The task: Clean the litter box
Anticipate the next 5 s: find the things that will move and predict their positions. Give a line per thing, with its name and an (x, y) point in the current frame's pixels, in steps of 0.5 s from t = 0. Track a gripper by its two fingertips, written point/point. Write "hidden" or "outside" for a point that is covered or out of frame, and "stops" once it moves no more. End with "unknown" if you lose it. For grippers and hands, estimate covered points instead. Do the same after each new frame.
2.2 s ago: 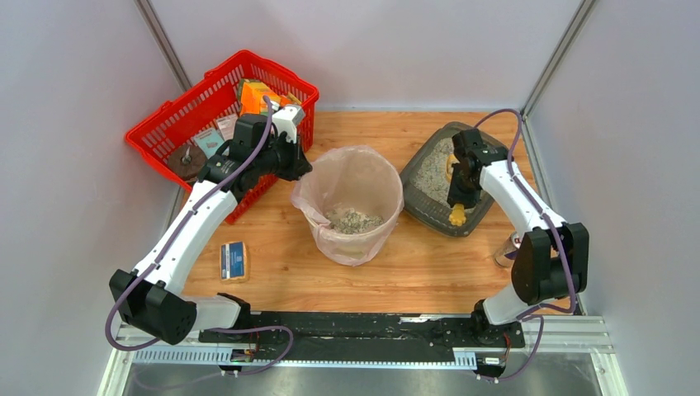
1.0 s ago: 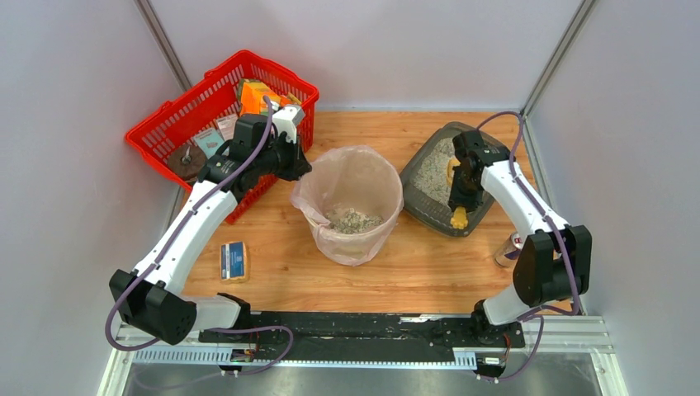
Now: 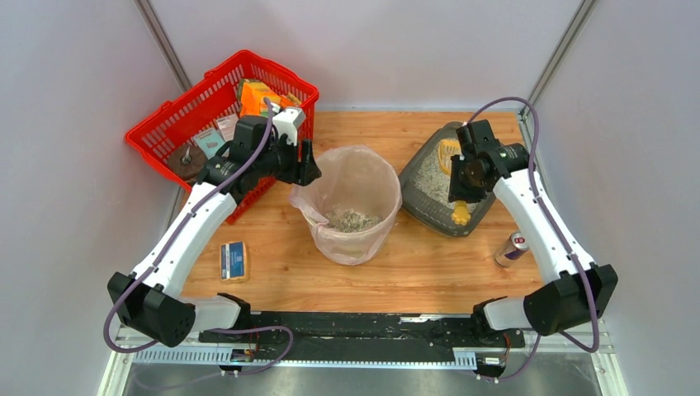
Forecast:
yellow slotted litter scoop: (453, 177) (418, 164) (384, 174) (385, 178) (390, 189) (392, 201) (388, 194) (392, 201) (390, 192) (396, 189) (393, 187)
robot's right gripper: (452, 199)/(458, 200) (422, 190)/(429, 189) (396, 202)/(402, 197) (415, 195)/(418, 191) (416, 200)/(418, 196) (422, 211)/(423, 207) (416, 200)/(418, 195) (420, 206)/(422, 201) (417, 209)/(422, 203) (425, 203)/(429, 198) (423, 206)/(424, 201)

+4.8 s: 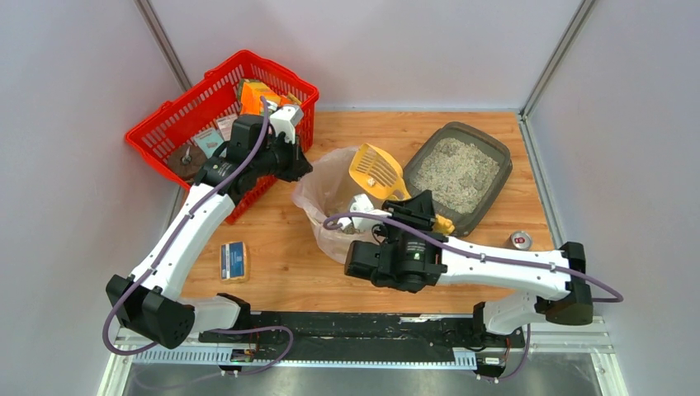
yellow slotted litter scoop: (395, 186) (388, 188) (391, 185) (393, 189) (392, 193) (392, 191) (392, 193) (391, 187) (387, 174) (385, 165) (385, 164)
robot's left gripper: (312, 168)/(312, 168) (313, 169)/(313, 169) (313, 169)/(313, 169) (300, 165)/(317, 171) (312, 157)/(326, 168) (346, 175)/(353, 184) (359, 182)/(359, 182) (360, 183)/(360, 183) (350, 168)/(350, 168) (346, 160)/(346, 160) (346, 159)/(346, 159)
robot's right gripper: (423, 197)/(426, 192) (416, 199)/(419, 195) (429, 187)/(434, 181) (421, 208)/(424, 201) (424, 207)/(427, 200) (419, 207)/(421, 200) (417, 206)/(419, 199) (411, 207)/(429, 178) (418, 161)/(449, 152) (417, 174)/(436, 167) (424, 165)/(429, 161)

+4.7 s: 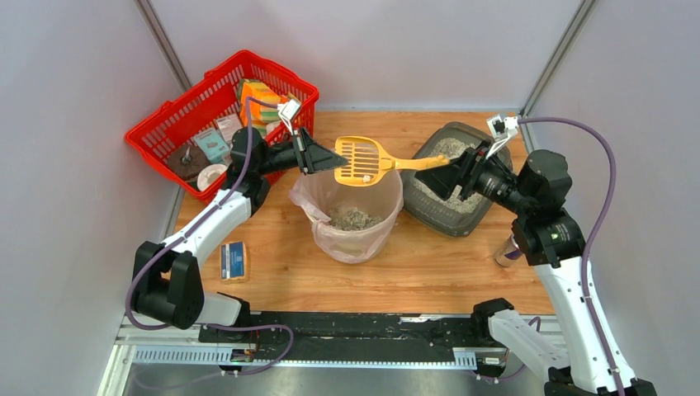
yellow slotted litter scoop: (385, 163) (385, 164) (403, 163) (417, 163) (440, 146) (451, 153) (461, 159) (458, 167) (453, 174) stops
robot's left gripper: (346, 159)/(346, 159) (346, 160)/(346, 160) (339, 166)/(346, 167) (323, 160)/(335, 166) (308, 154)/(323, 161) (303, 154)/(319, 160) (296, 149)/(311, 153) (295, 147)/(310, 151) (295, 147)/(310, 151) (284, 145)/(302, 150) (242, 143)/(268, 148)
robot's right gripper: (417, 172)/(432, 165) (425, 164)/(427, 163) (438, 166)/(442, 165) (444, 174)/(448, 171) (481, 143)/(486, 144) (479, 156)/(482, 159) (472, 163)/(474, 167) (465, 166)/(469, 174) (463, 165)/(478, 190) (474, 158)/(498, 180) (492, 161)/(526, 177)

